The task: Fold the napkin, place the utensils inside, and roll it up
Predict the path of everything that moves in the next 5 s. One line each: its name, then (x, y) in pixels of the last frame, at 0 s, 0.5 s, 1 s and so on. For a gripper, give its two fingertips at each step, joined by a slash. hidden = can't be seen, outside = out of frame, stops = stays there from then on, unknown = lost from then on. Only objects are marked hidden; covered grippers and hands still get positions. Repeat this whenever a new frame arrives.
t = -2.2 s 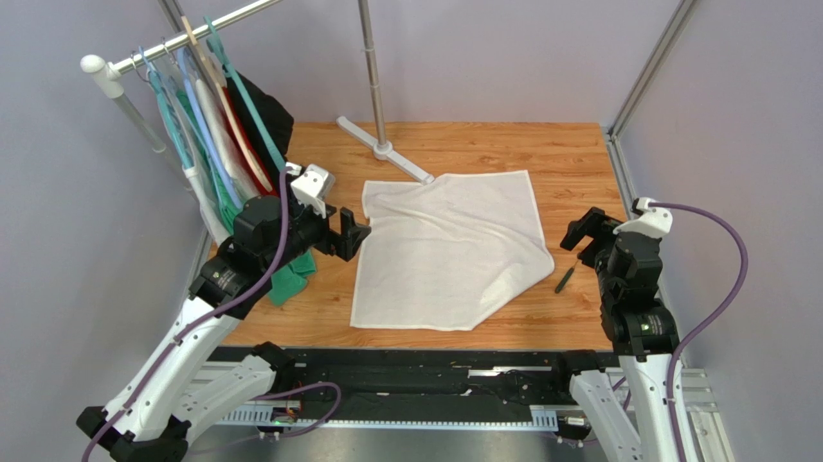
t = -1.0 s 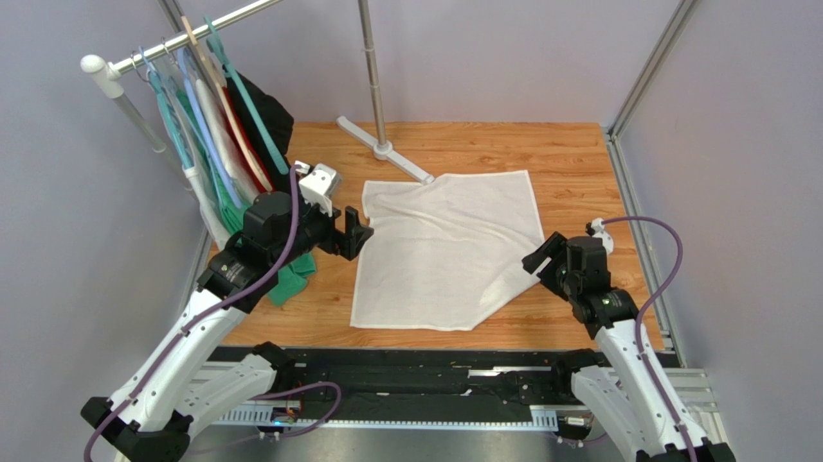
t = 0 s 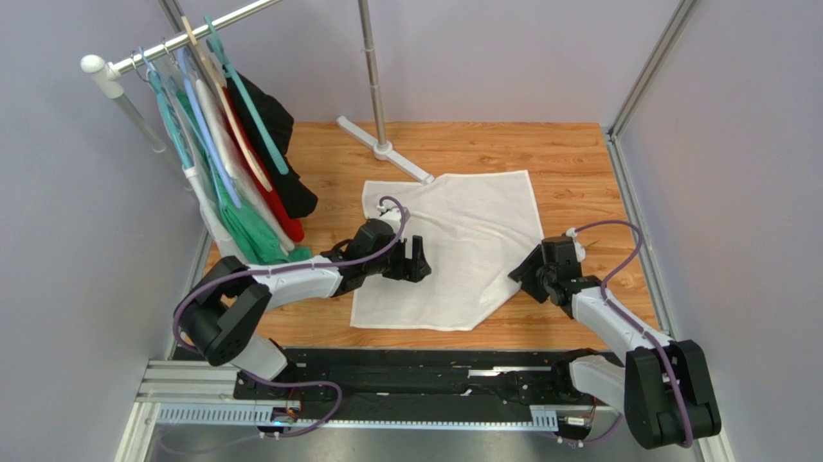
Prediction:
white cloth napkin: (447, 250) (448, 249) (447, 247) (443, 246) (441, 247) (440, 248) (438, 247) (434, 245) stops
robot's left gripper: (405, 264)/(430, 270) (405, 266)/(429, 269) (399, 264)/(423, 266) (397, 269)/(421, 279) (455, 294)/(474, 317) (471, 297)/(490, 320) (478, 303)/(478, 303) (460, 265)/(460, 265) (447, 278)/(447, 278) stops
robot's right gripper: (511, 275)/(522, 286) (524, 262)/(525, 262) (528, 269)/(541, 279) (521, 279)/(534, 288) (517, 265)/(524, 269) (514, 266)/(527, 274) (521, 272)/(521, 272) (510, 235)/(511, 236) (501, 248)/(514, 253) (498, 266)/(508, 271) (495, 263)/(499, 265)

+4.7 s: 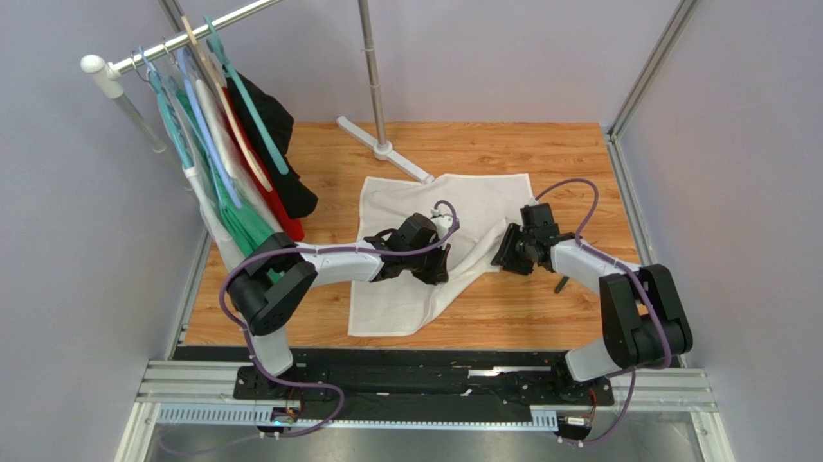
white cloth napkin: (430, 244) (431, 245) (436, 248) (447, 258) (451, 260) stops
robot's left gripper: (448, 279)/(448, 279) (446, 278)/(449, 280) (433, 255)/(452, 268) (393, 309)/(413, 319) (386, 291)/(409, 301) (389, 278)/(413, 285) (379, 294)/(403, 298) (374, 305)/(396, 309) (371, 307)/(395, 310) (372, 296)/(397, 301) (390, 202)/(415, 207)
robot's right gripper: (493, 262)/(503, 267) (500, 270)/(500, 270) (526, 286)/(527, 286) (541, 311)/(549, 316) (523, 261)/(543, 269) (478, 197)/(496, 203) (486, 207)/(503, 213) (493, 215)/(510, 222) (496, 205)/(513, 211) (496, 204)/(513, 210) (508, 195)/(527, 202)

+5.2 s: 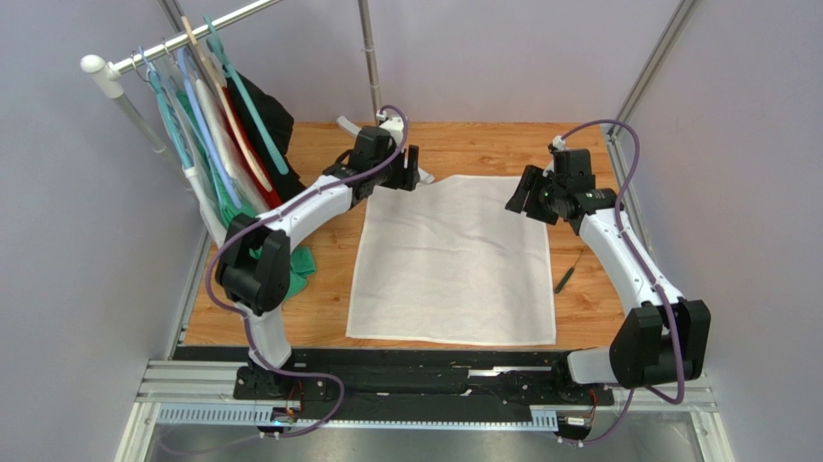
robot's left gripper: (395, 173)/(418, 177) (367, 170)/(387, 172) (373, 168)/(389, 171) (371, 172)/(385, 174) (372, 177)/(385, 178) (374, 179)/(383, 180) (377, 180)/(377, 180) (375, 189)/(375, 189) (383, 169)/(383, 169) (406, 176)/(406, 176) (434, 210)/(434, 210)
robot's right gripper: (509, 206)/(528, 213) (509, 219)/(528, 225) (511, 223)/(529, 229) (513, 220)/(531, 226) (513, 219)/(531, 226) (514, 219)/(533, 226) (516, 219)/(534, 225) (511, 235)/(529, 242) (506, 243)/(524, 250) (502, 243)/(519, 252) (473, 229)/(487, 240)

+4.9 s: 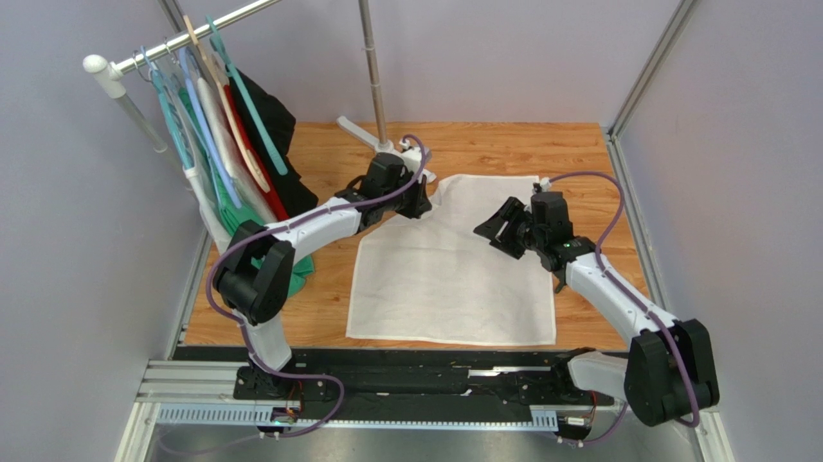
white cloth napkin: (458, 267) (462, 271) (464, 274) (466, 275) (470, 278) (475, 282) (480, 286) (484, 289) stops
robot's left gripper: (431, 207)/(431, 207) (449, 231)/(449, 231) (459, 240)/(459, 240) (462, 246)/(462, 246) (444, 235)/(467, 249) (403, 260)/(430, 273) (376, 286)/(402, 297) (366, 291)/(394, 301) (358, 302)/(387, 310) (357, 308)/(384, 316) (362, 310)/(388, 318)
robot's right gripper: (476, 230)/(490, 240) (451, 229)/(463, 241) (448, 224)/(458, 237) (455, 239)/(455, 239) (471, 252)/(471, 252) (494, 282)/(495, 282) (510, 300)/(511, 300) (525, 311)/(526, 311) (538, 320)/(538, 320) (545, 326)/(545, 326) (549, 326)/(549, 327)

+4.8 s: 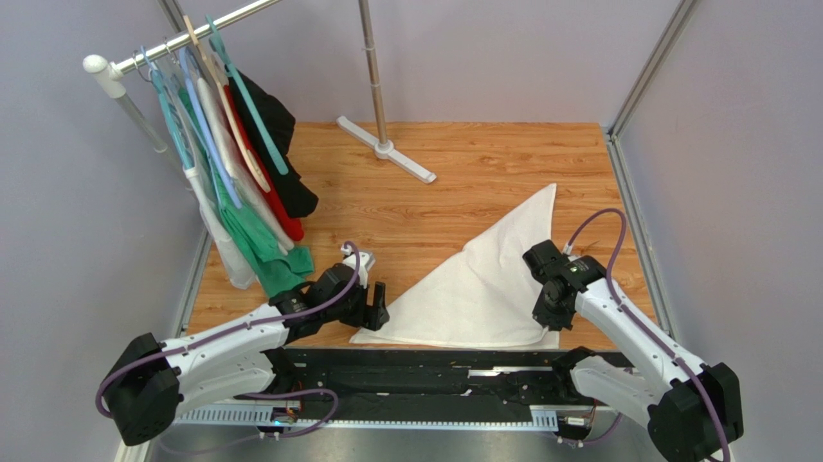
white cloth napkin: (489, 291) (489, 292) (489, 293) (490, 293) (486, 292) (481, 291) (480, 291) (480, 290) (477, 276) (476, 269) (477, 268)
robot's left gripper: (361, 309)/(388, 316) (362, 310)/(388, 317) (363, 310)/(390, 318) (373, 309)/(389, 315) (382, 310)/(382, 310) (371, 301)/(371, 301) (370, 303)/(370, 303) (370, 304)/(370, 304) (373, 306)/(373, 306) (385, 308)/(385, 308) (376, 304)/(388, 305)
robot's right gripper: (548, 326)/(548, 326) (549, 327)/(552, 328) (534, 306)/(566, 321) (523, 284)/(554, 300) (516, 278)/(547, 293) (510, 226)/(535, 238) (515, 206)/(530, 213) (523, 201)/(532, 205) (521, 186)/(521, 186) (501, 170)/(513, 176) (511, 164)/(529, 173)

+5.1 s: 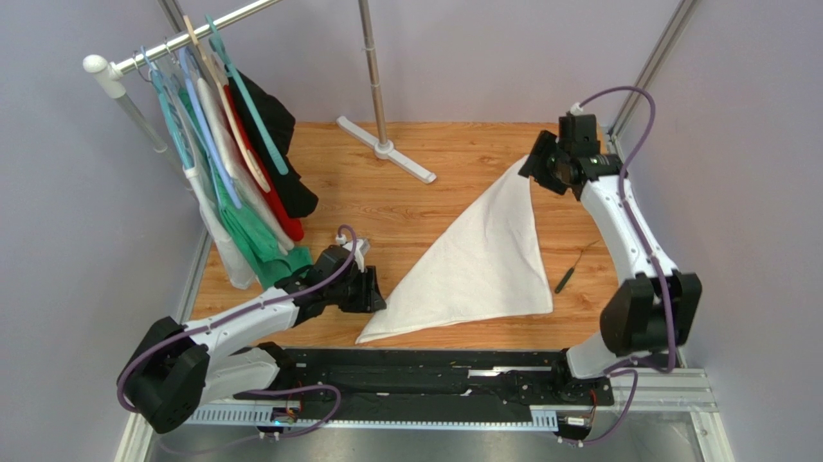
robot's left gripper: (371, 304)/(386, 305) (363, 293)/(388, 297) (366, 290)/(392, 295) (379, 282)/(403, 288) (410, 302)/(432, 308) (411, 304)/(432, 309) (410, 305)/(431, 310) (410, 305)/(431, 310) (409, 306)/(431, 310) (405, 308)/(427, 313) (400, 310)/(423, 316)
robot's right gripper: (524, 172)/(544, 182) (579, 240)/(594, 259) (563, 253)/(572, 263) (543, 235)/(551, 240) (538, 239)/(545, 242) (535, 240)/(539, 242) (537, 239)/(537, 239) (538, 236)/(538, 236) (535, 233)/(545, 236) (536, 242)/(544, 245) (527, 249)/(535, 251)

